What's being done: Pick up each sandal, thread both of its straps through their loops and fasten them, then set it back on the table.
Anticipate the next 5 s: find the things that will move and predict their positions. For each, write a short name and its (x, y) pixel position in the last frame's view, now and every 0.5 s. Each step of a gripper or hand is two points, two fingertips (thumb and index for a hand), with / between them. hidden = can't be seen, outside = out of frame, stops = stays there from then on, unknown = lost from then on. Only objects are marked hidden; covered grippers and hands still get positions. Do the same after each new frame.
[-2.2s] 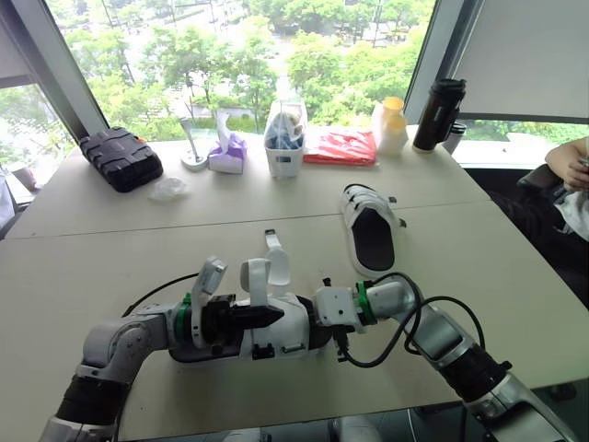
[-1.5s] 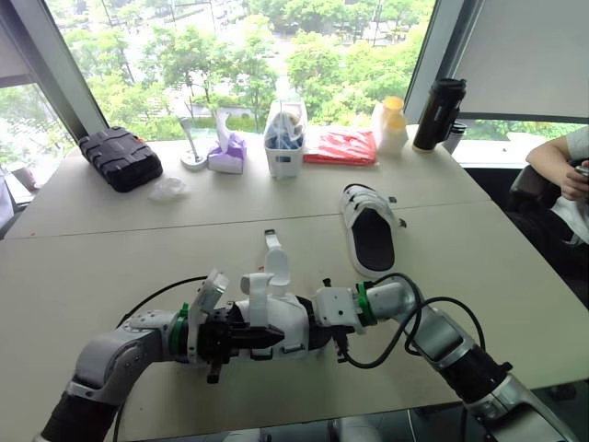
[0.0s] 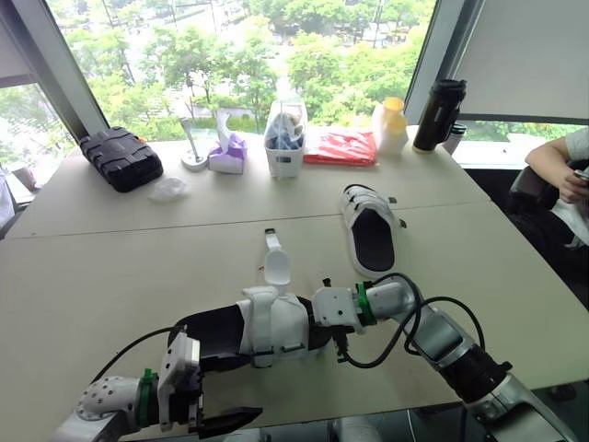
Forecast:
left gripper: (263, 410)/(252, 359) (278, 392)/(261, 364) (274, 391)/(271, 387) outside (257, 381)/(255, 374) (260, 327)/(256, 322) (268, 309)/(260, 295) (276, 292)/(264, 267) (288, 306)/(282, 279) (294, 308)/(290, 290) (289, 285)/(288, 280)

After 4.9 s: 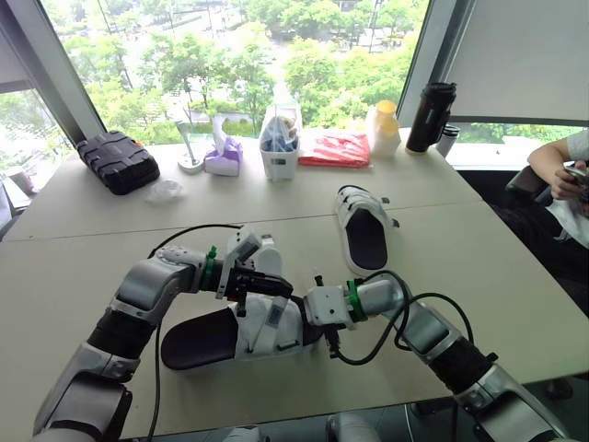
left gripper: (293, 292)/(292, 286) (276, 260)/(275, 253) (257, 247)/(255, 241) (249, 253)/(246, 248) (248, 266)/(245, 260) (248, 281)/(245, 275) (248, 286)/(243, 280) (250, 253)/(235, 245) (270, 251)/(260, 247) (284, 245)/(279, 243) (279, 227)/(275, 226)

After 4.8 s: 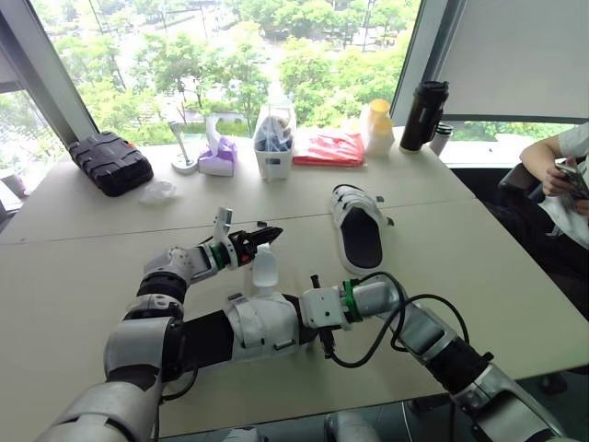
left gripper: (283, 230)/(277, 228) (274, 223)/(271, 222) (279, 276)/(278, 273) (283, 330)/(284, 325) (283, 334)/(285, 329) (266, 359)/(279, 330) (248, 385)/(271, 330) (236, 353)/(243, 330) (236, 335)/(233, 330) (250, 333)/(248, 326) (256, 322)/(253, 316)
human hand: (564, 172)/(573, 187) (564, 172)/(573, 187) (566, 173)/(575, 187) (567, 173)/(576, 187) (567, 173)/(576, 187) (568, 174)/(577, 188) (569, 176)/(579, 189) (569, 176)/(579, 189) (570, 177)/(580, 190) (572, 178)/(582, 190) (577, 180)/(586, 192)

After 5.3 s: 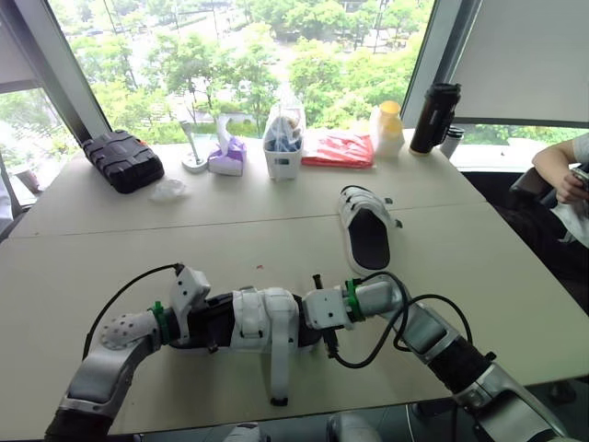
left gripper: (256, 314)/(253, 308) (225, 322)/(221, 320) (267, 371)/(260, 354) (290, 401)/(273, 359) (296, 383)/(285, 359) (302, 365)/(297, 358) (291, 329)/(288, 327) (283, 297)/(281, 296) (302, 295)/(299, 294) (304, 303)/(301, 301) (305, 308)/(303, 306)

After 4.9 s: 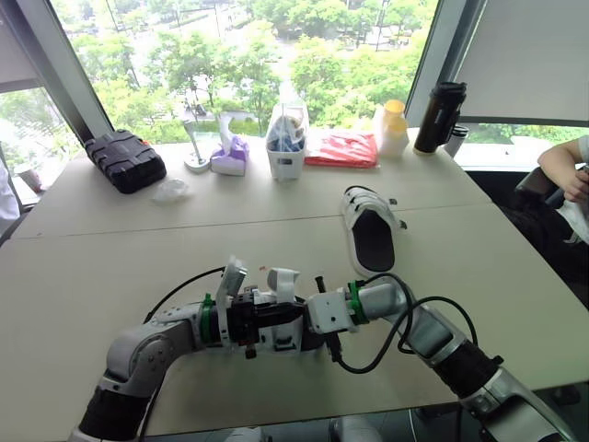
left gripper: (306, 308)/(303, 307) (305, 306)/(302, 304) (305, 308)/(302, 307) (305, 306)/(302, 304) (305, 311)/(302, 309) (302, 315)/(300, 313) (300, 320)/(298, 318) (301, 336)/(298, 333) (299, 360)/(293, 347) (290, 391)/(278, 352) (294, 391)/(278, 354)

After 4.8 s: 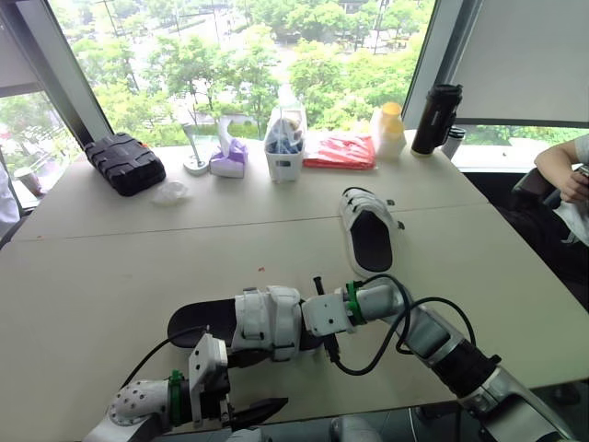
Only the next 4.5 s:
left gripper: (289, 400)/(273, 353) (301, 378)/(284, 355) (290, 383)/(286, 378) (280, 368)/(277, 365) (271, 354)/(267, 351) (275, 323)/(272, 320) (281, 290)/(281, 283) (279, 280)/(277, 275) (262, 310)/(266, 276) (255, 367)/(273, 317)
human hand: (584, 179)/(587, 189) (585, 180)/(587, 190) (583, 178)/(587, 188) (580, 177)/(587, 188) (577, 175)/(585, 189) (576, 176)/(585, 189) (575, 177)/(584, 190) (572, 178)/(581, 191) (567, 175)/(577, 189) (575, 175)/(583, 187)

